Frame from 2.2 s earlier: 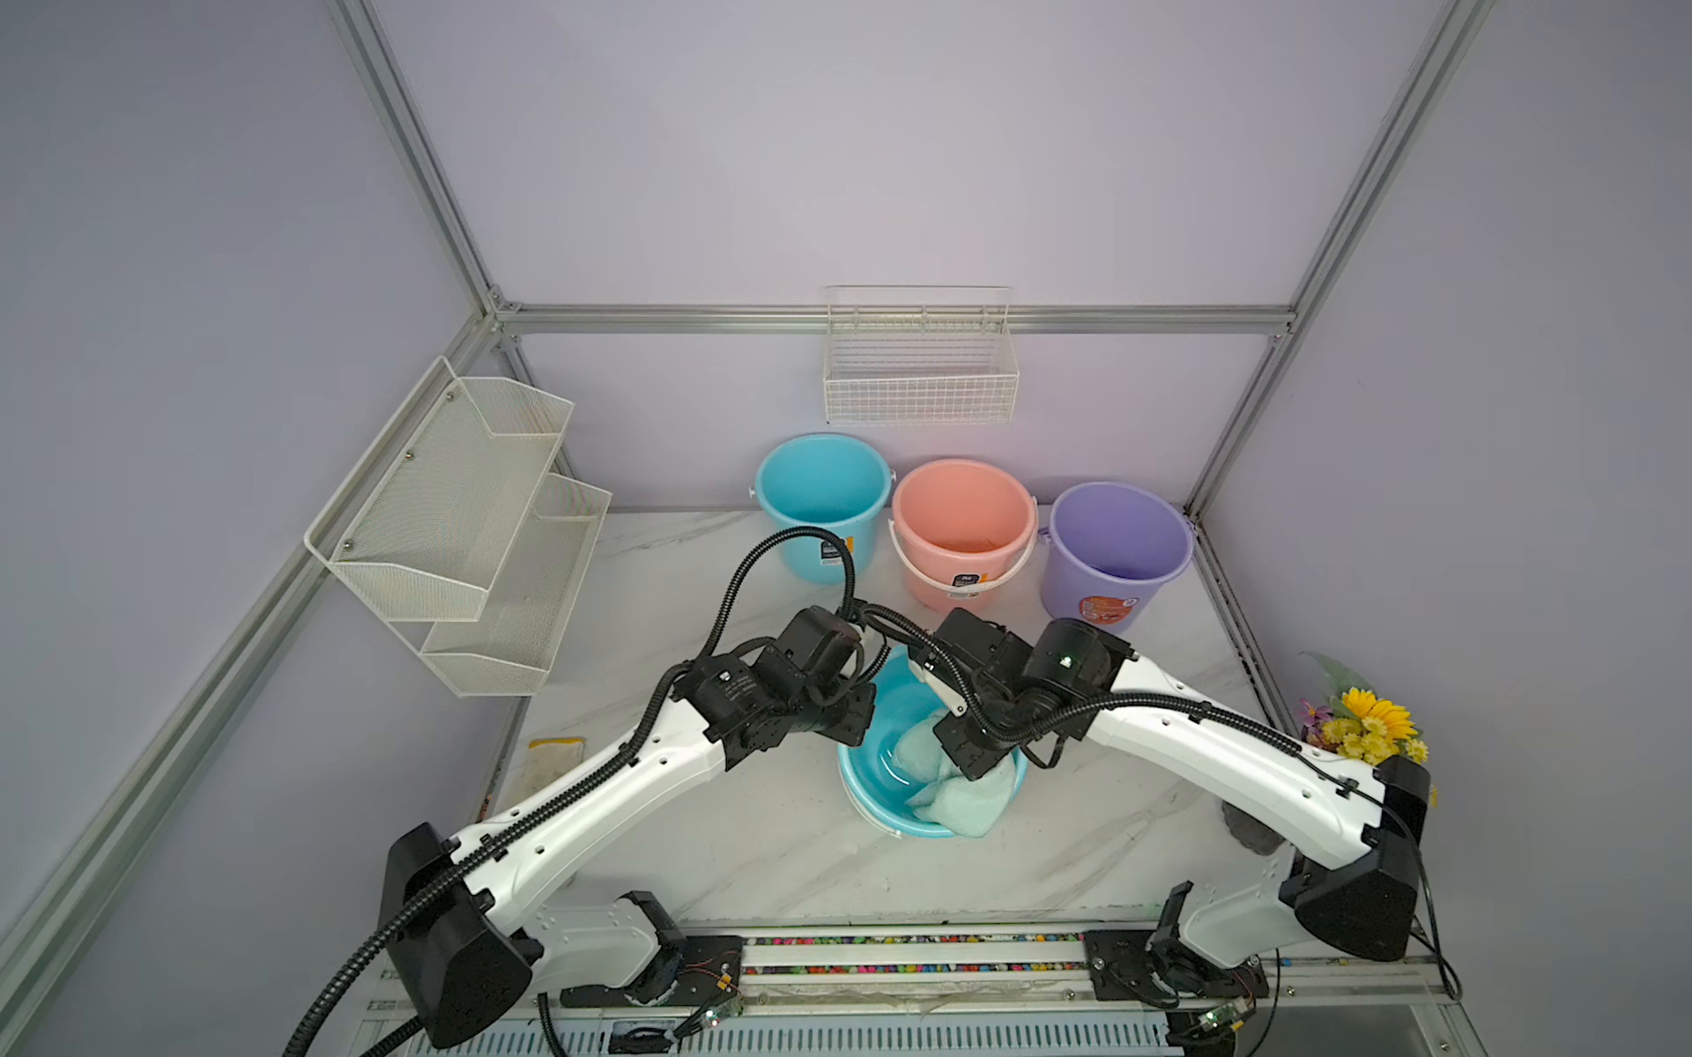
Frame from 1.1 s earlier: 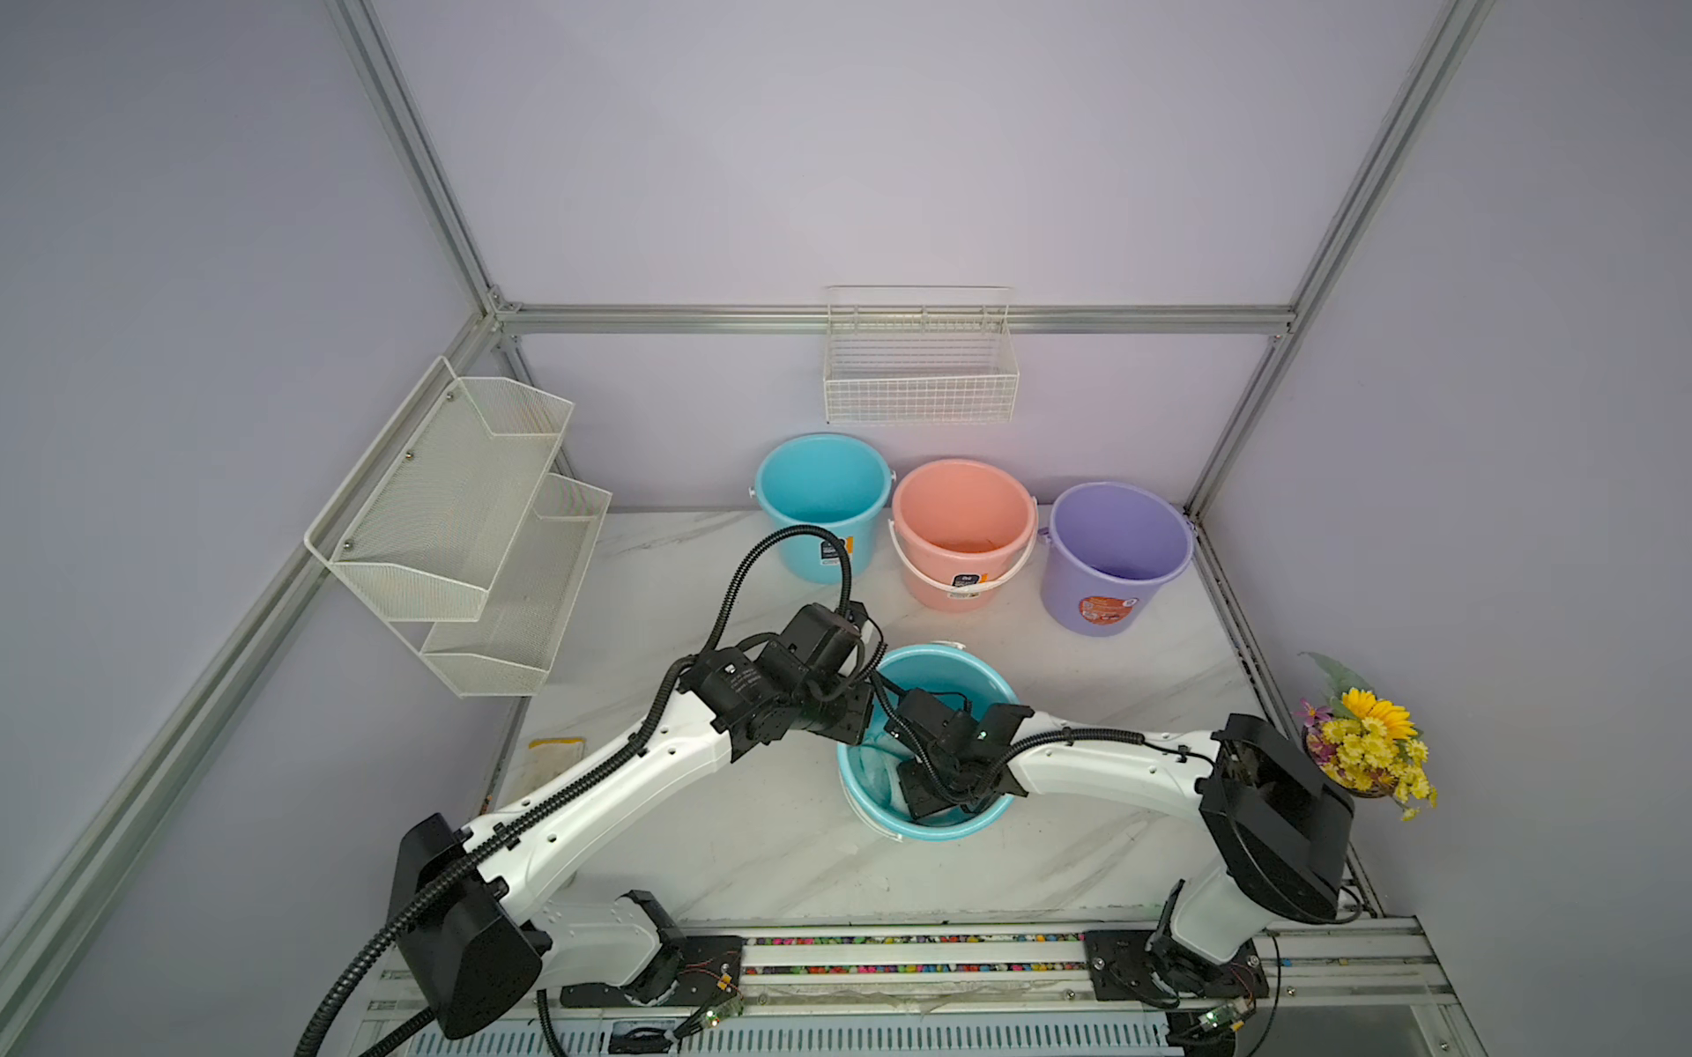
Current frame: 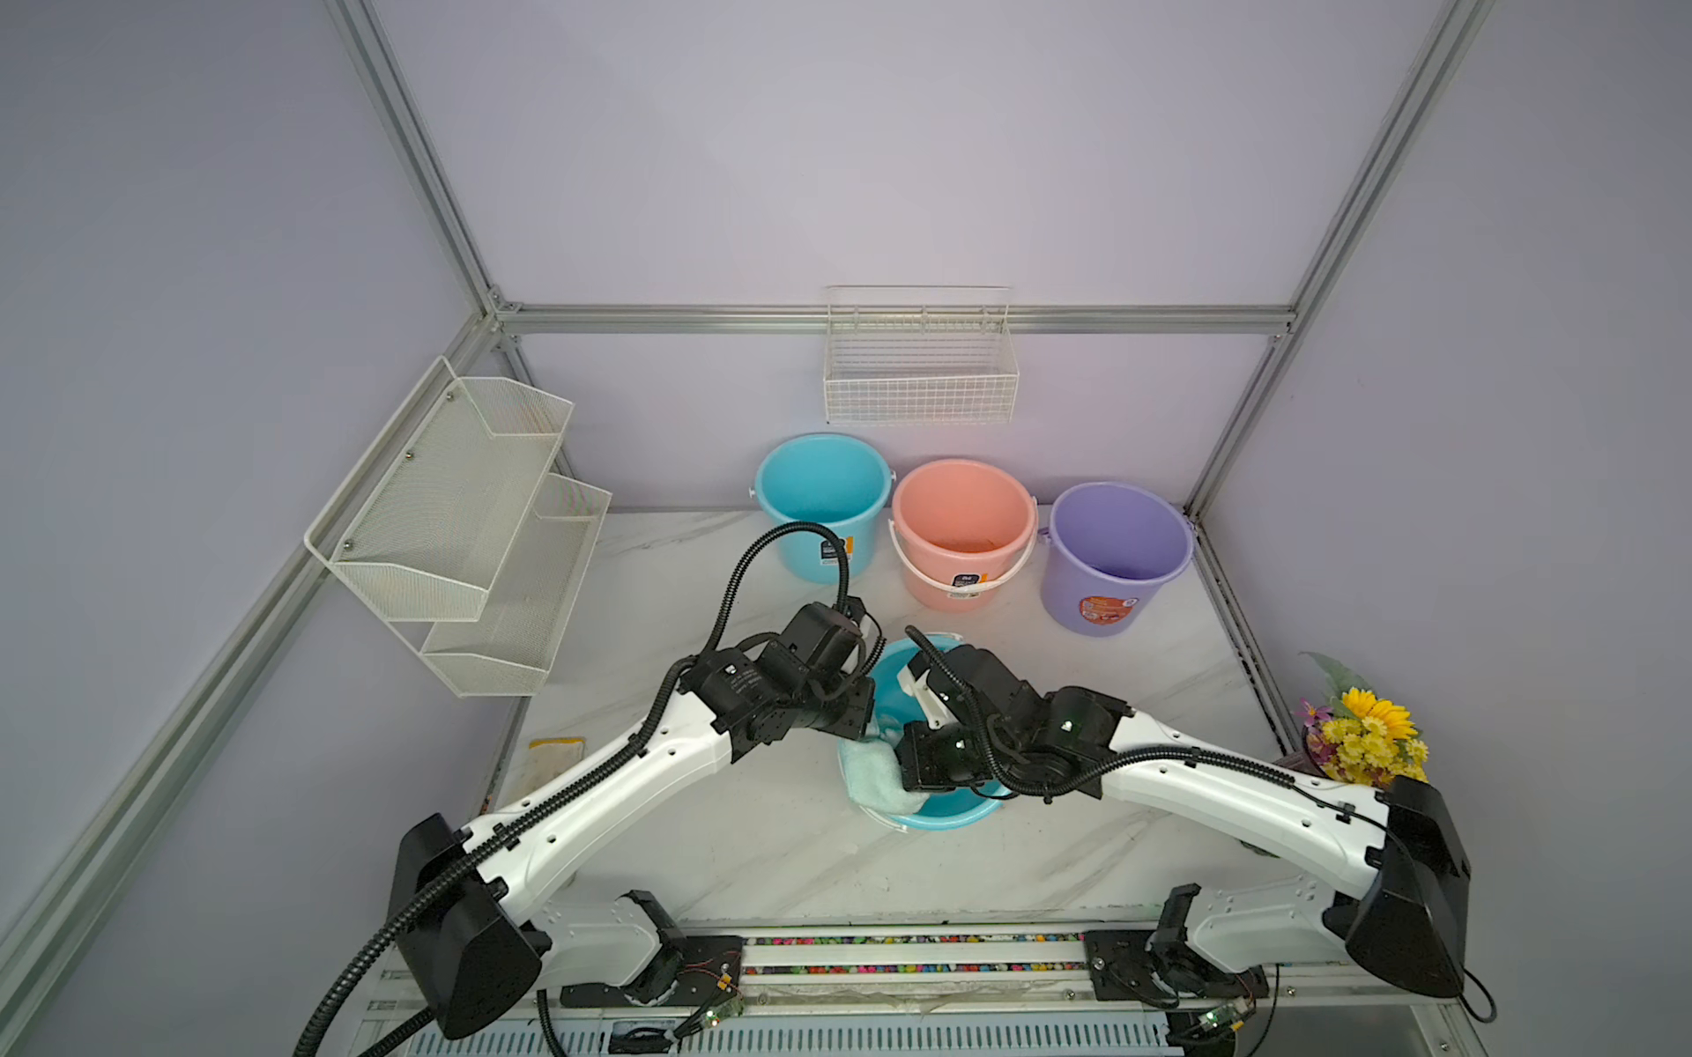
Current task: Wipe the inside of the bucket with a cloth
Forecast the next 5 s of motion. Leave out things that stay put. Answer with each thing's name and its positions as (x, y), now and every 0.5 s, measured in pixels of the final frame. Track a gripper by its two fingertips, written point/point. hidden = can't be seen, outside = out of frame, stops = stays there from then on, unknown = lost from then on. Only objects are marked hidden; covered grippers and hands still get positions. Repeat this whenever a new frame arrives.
mint green cloth: (883, 772) (891, 748) (891, 737) (886, 722) (913, 692) (926, 679) (936, 688) (954, 699) (969, 712) (977, 733) (985, 753)
robot's right gripper: (883, 774)/(885, 774) (871, 762)/(874, 762) (882, 751)/(885, 752) (885, 723)/(888, 722) (892, 694)/(894, 691) (910, 667)/(911, 664) (903, 702)/(902, 700) (905, 724)/(903, 722) (917, 698)/(916, 695) (904, 682)/(902, 680) (955, 668)/(954, 665)

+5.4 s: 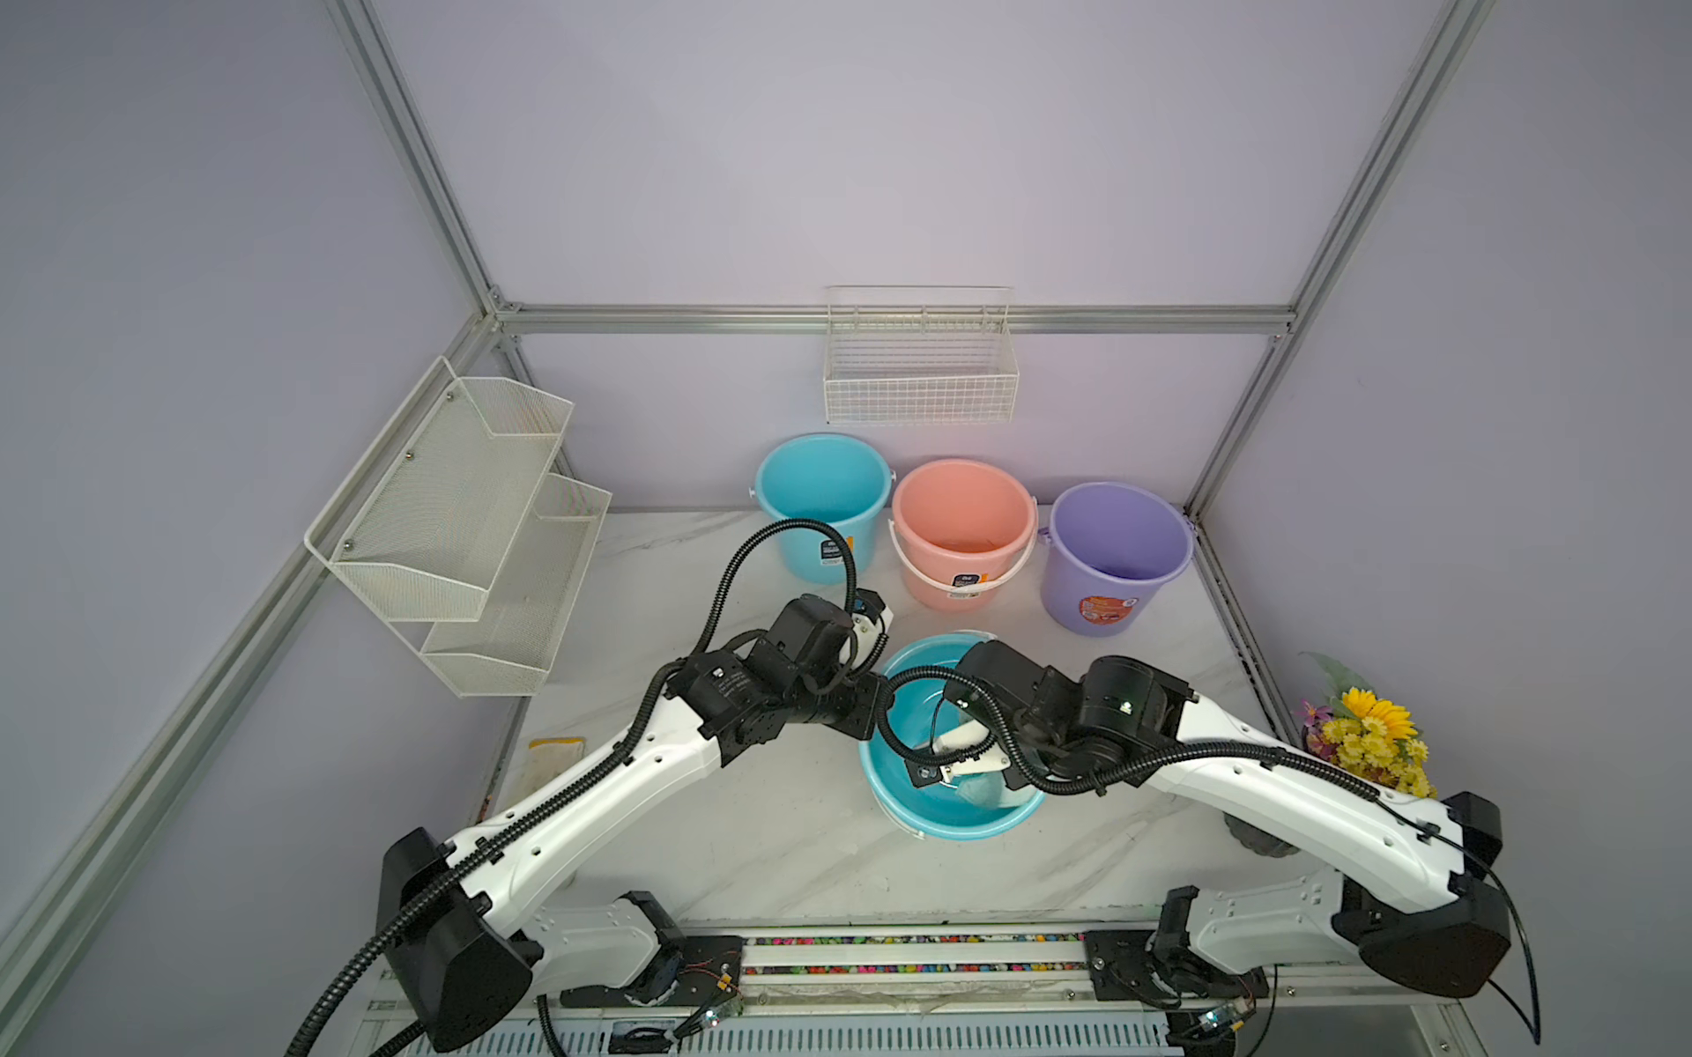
mint green cloth: (991, 769) (958, 801) (910, 769) (921, 714) (952, 700) (990, 737) (992, 793) (955, 795) (938, 773) (965, 770) (991, 767)
robot's right gripper: (989, 722)/(988, 719) (951, 805)/(950, 801) (878, 771)/(878, 767) (893, 695)/(892, 692) (923, 650)/(922, 647) (989, 686)/(988, 683) (990, 770)/(989, 766) (906, 780)/(904, 777) (889, 715)/(887, 711) (926, 658)/(924, 655) (995, 685)/(994, 682)

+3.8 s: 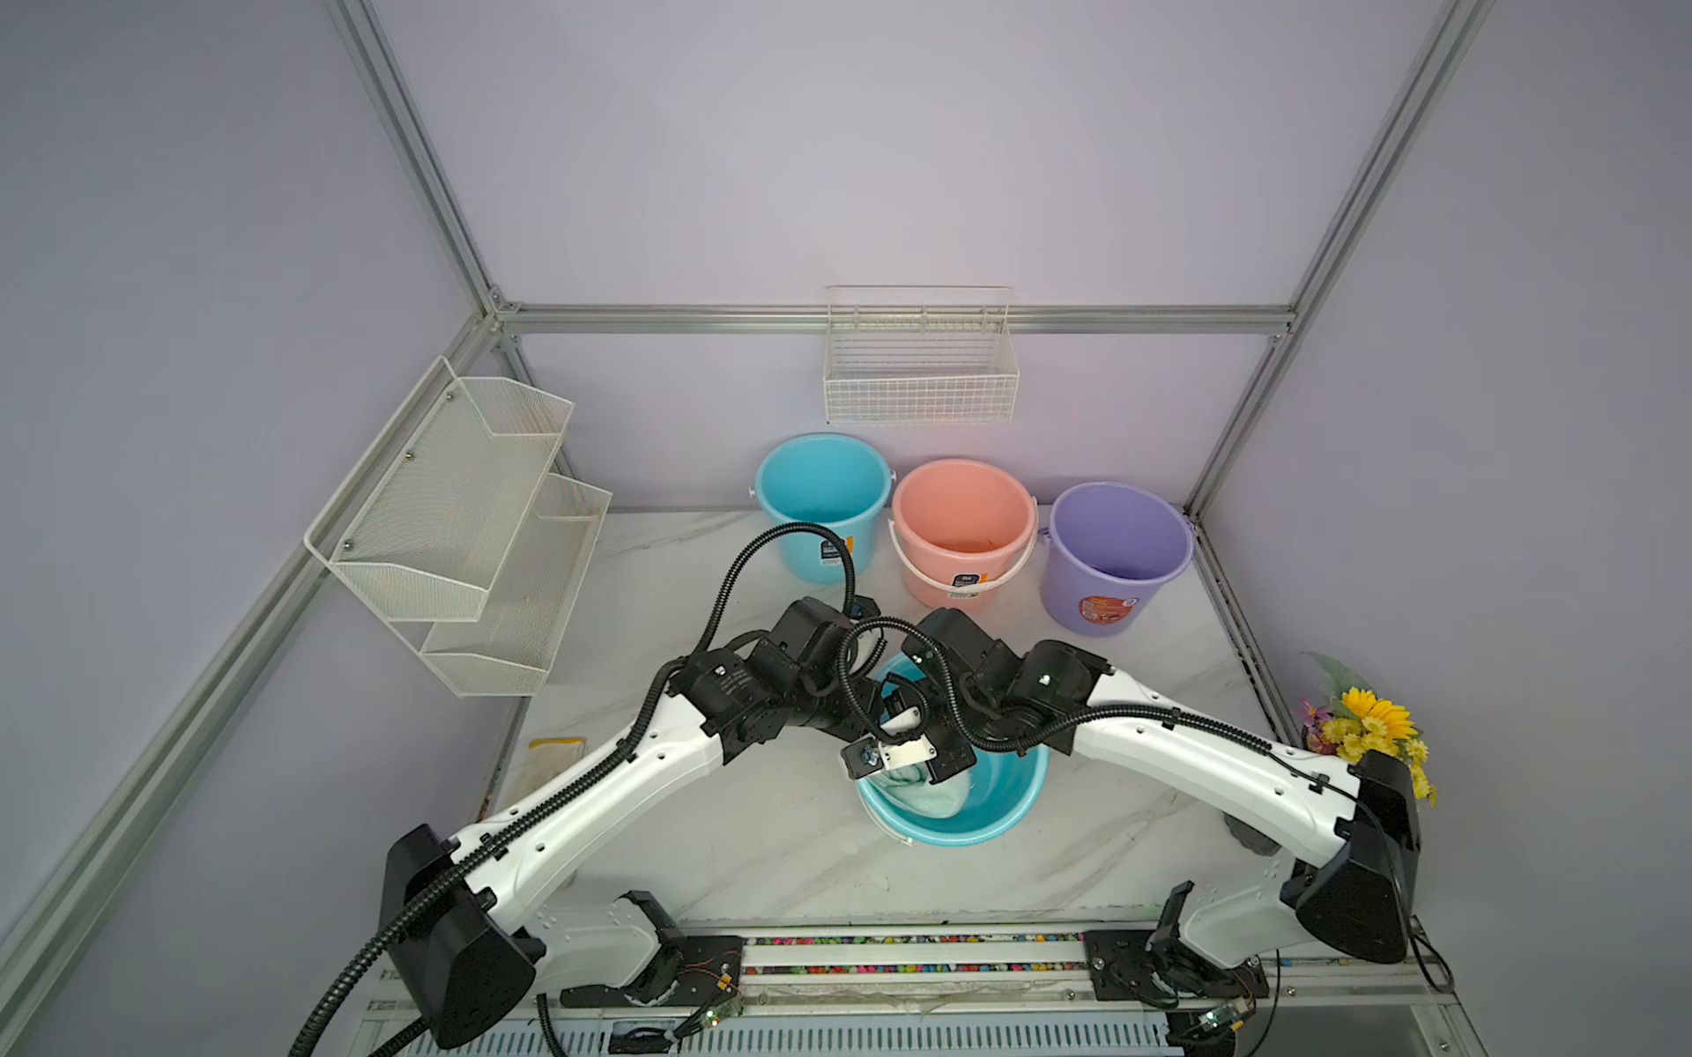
blue bucket: (952, 745) (953, 742) (954, 740) (953, 737) (943, 741) (857, 692) (751, 628) (698, 552) (686, 526) stops
mint green cloth: (928, 774) (954, 771) (981, 769) (989, 775) (906, 778) (914, 701) (950, 612) (961, 597) (964, 599) (963, 601) (985, 595)
robot's left gripper: (877, 706)/(883, 708) (874, 702)/(880, 704) (882, 689)/(889, 691) (883, 696)/(889, 698) (871, 705)/(878, 708) (813, 681)/(820, 681) (680, 662)/(686, 656) (637, 593)/(641, 586) (640, 557)/(643, 551) (632, 554)/(643, 532) (645, 548)/(661, 511)
robot's right gripper: (883, 752)/(881, 748) (903, 678)/(901, 675) (968, 659)/(966, 656) (1007, 752)/(1005, 749) (917, 812)/(917, 808) (908, 620)/(910, 618) (979, 570)/(983, 569) stops

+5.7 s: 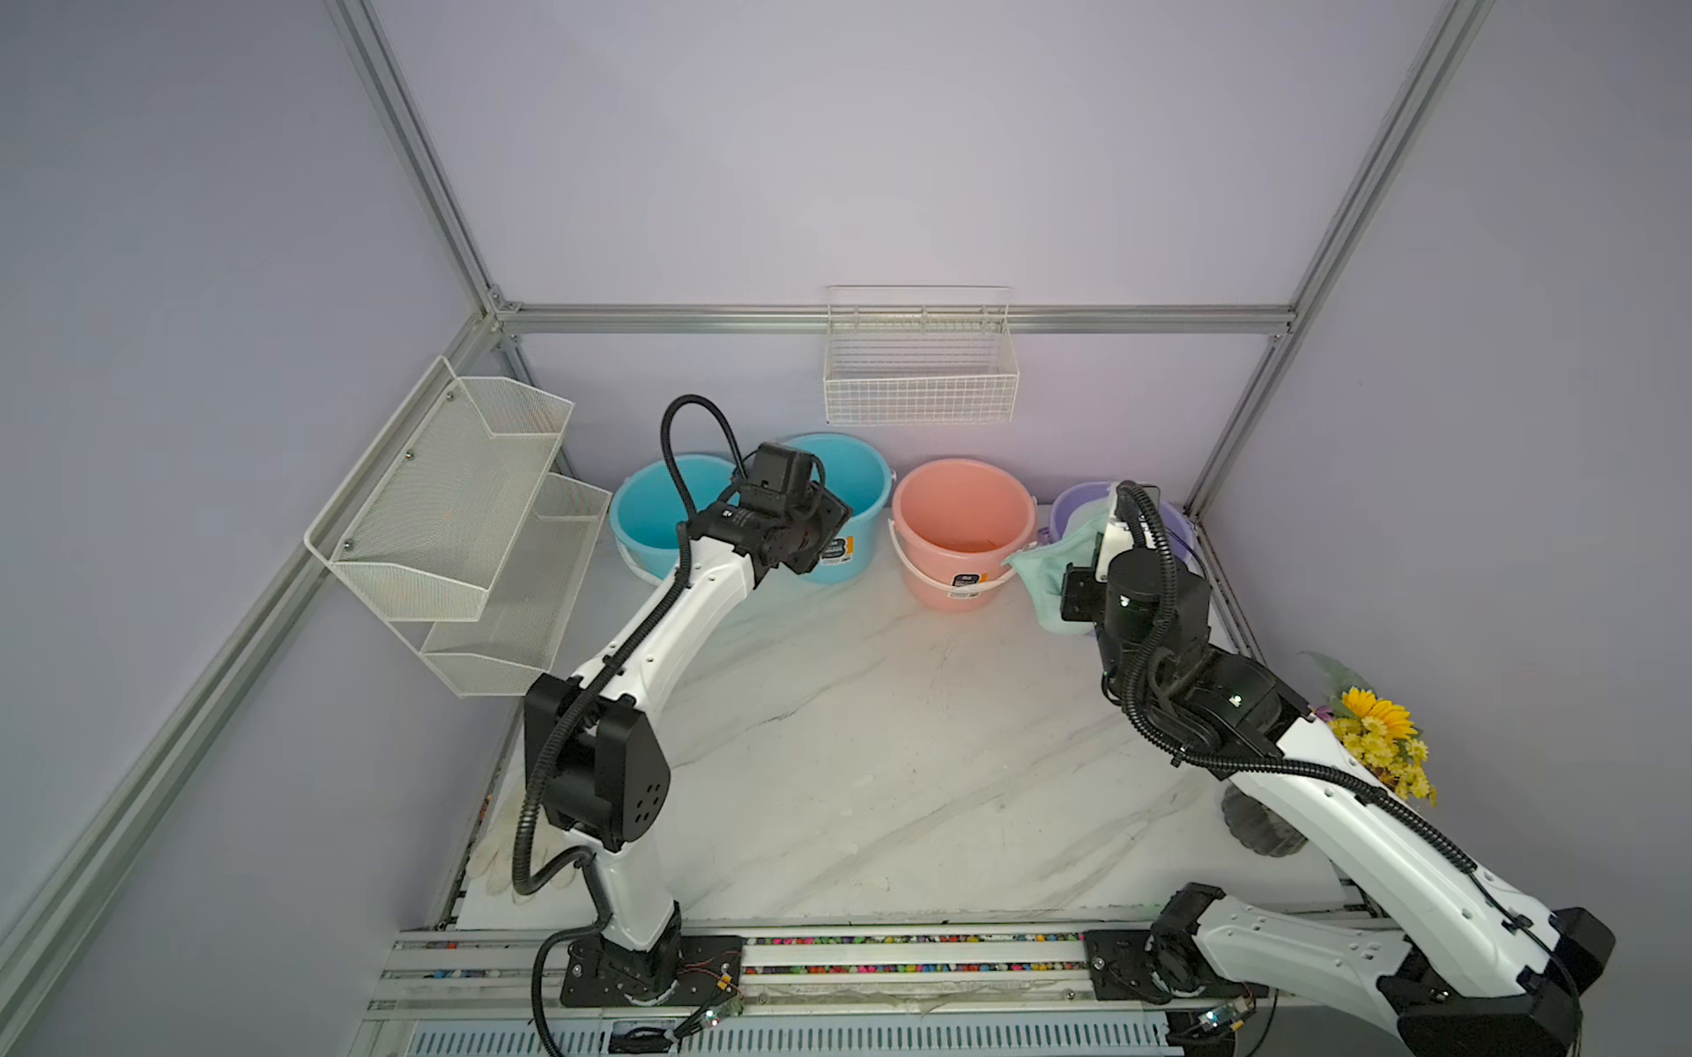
pink bucket: (962, 531) (966, 518) (970, 505) (973, 493) (974, 490) (976, 486) (976, 484) (989, 489) stops
mint green cloth: (1065, 568) (1067, 578) (1069, 587) (1072, 593) (1078, 587) (1084, 581) (1105, 573) stops
robot's left gripper: (821, 540)/(843, 508) (905, 558)/(925, 530) (915, 551)/(929, 529) (915, 558)/(920, 550) (914, 556)/(921, 546) (921, 532)/(938, 507) (962, 543)/(977, 515) (960, 527)/(971, 497) (957, 539)/(967, 512) (976, 524)/(985, 495) (975, 491)/(981, 466)
robot's right gripper: (1098, 537)/(1102, 537) (1094, 545)/(1098, 545) (1104, 560)/(1108, 560) (1109, 563)/(1113, 563) (1115, 555)/(1119, 554) (1121, 553)/(1125, 553) (1153, 549)/(1157, 549) stops

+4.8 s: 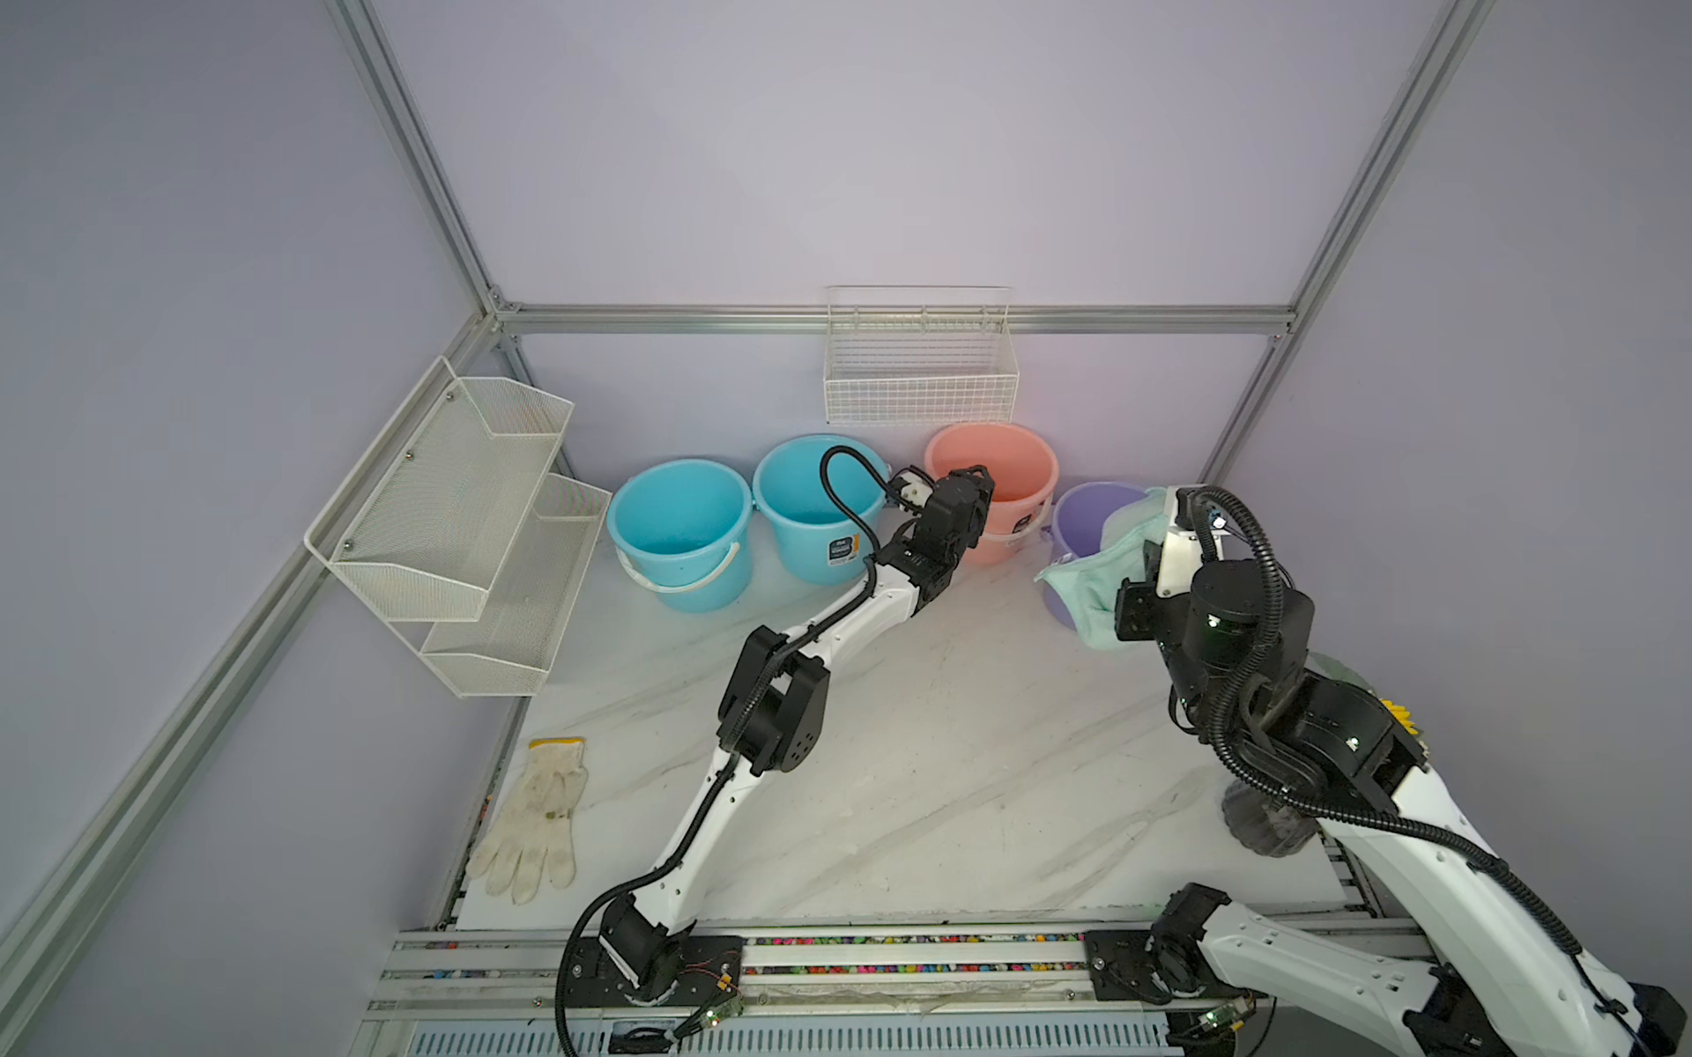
pink bucket: (989, 492) (990, 492) (992, 492) (994, 492) (994, 492) (984, 494) (973, 515) (974, 565) (967, 619) (933, 648) (914, 666)
robot's left gripper: (978, 493)/(984, 467) (974, 490)/(979, 465) (968, 497)/(973, 471) (965, 494)/(969, 470) (969, 509)/(973, 487) (971, 502)/(972, 495) (948, 512)/(948, 506) (946, 558)/(947, 551) (891, 663)/(899, 654) (806, 655)/(823, 644) (815, 693)/(856, 675)

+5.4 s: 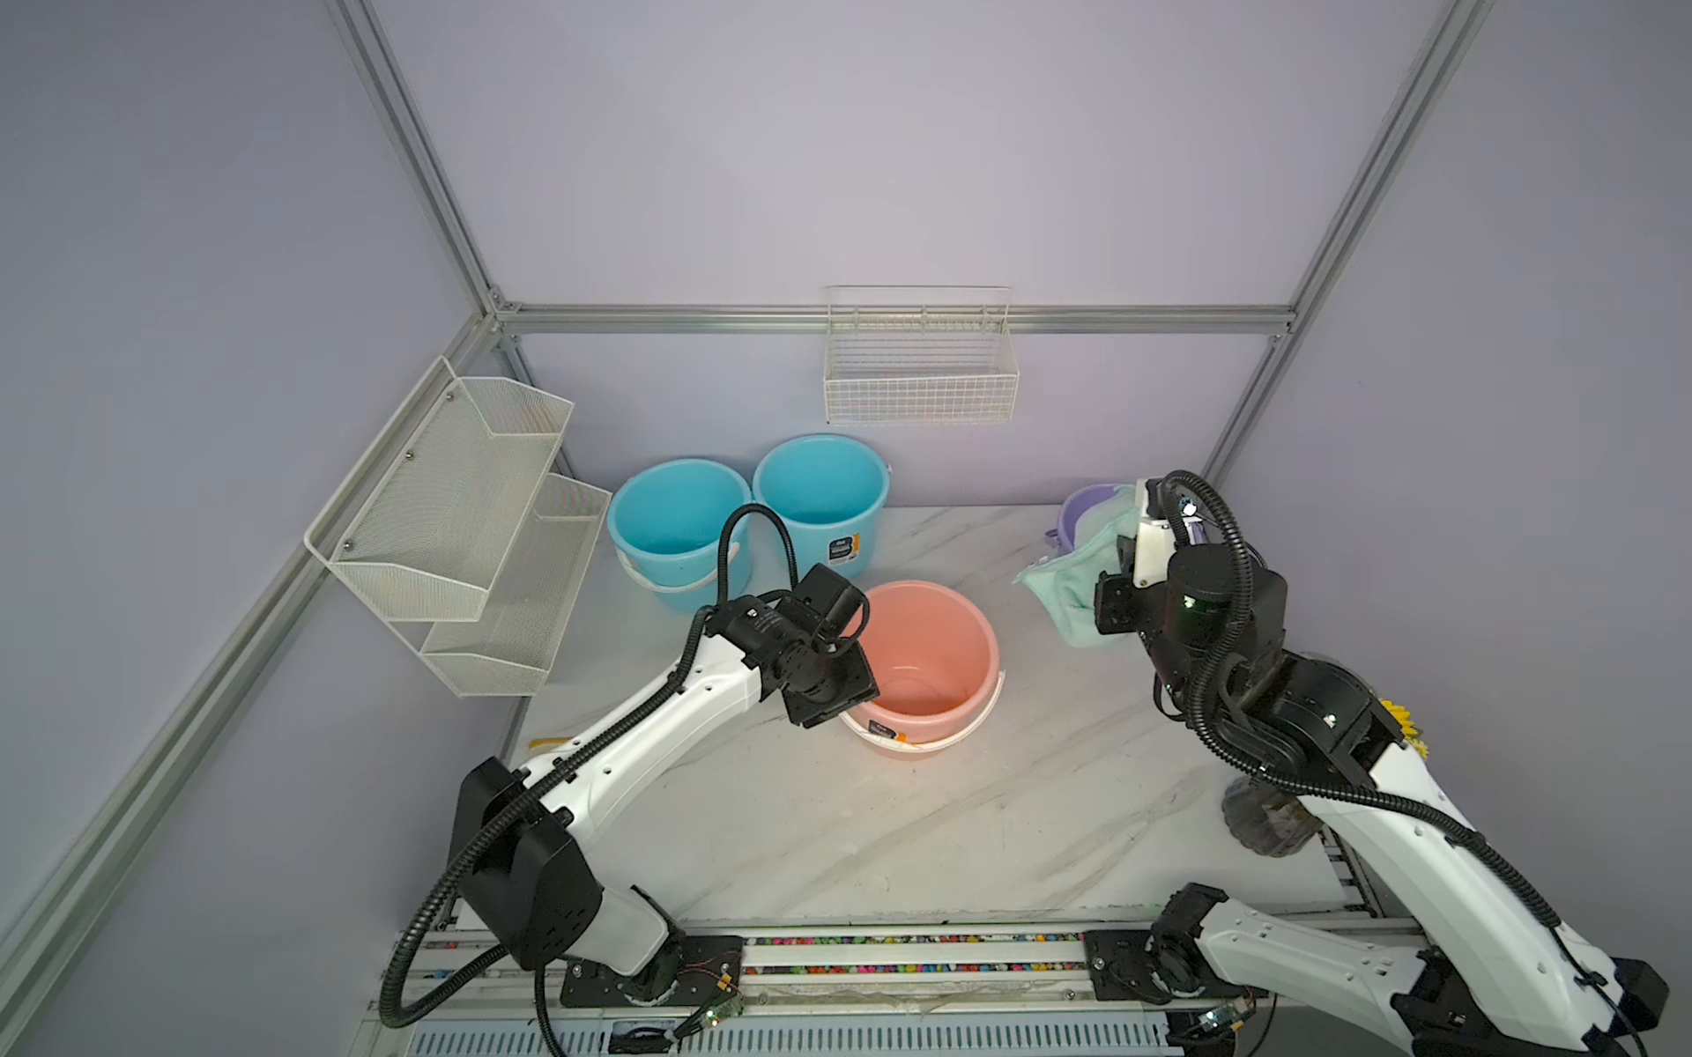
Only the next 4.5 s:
mint green cloth: (1084, 568) (1073, 579) (1058, 594) (1052, 600) (1045, 607) (1033, 614) (980, 642) (943, 680) (932, 697) (928, 692)
robot's left gripper: (838, 710)/(873, 692) (842, 680)/(851, 677) (840, 660)/(852, 660) (828, 657)/(862, 659) (828, 707)/(860, 707) (842, 706)/(850, 706) (859, 657)/(867, 658) stops
robot's right gripper: (1120, 540)/(1124, 540) (1111, 548)/(1115, 547) (1095, 557)/(1099, 557) (1088, 563)/(1092, 563) (1077, 568)/(1081, 567) (1063, 574)/(1066, 573) (980, 591)/(983, 590) (942, 648)/(944, 645) (908, 686)/(907, 684) (888, 672)/(887, 669)

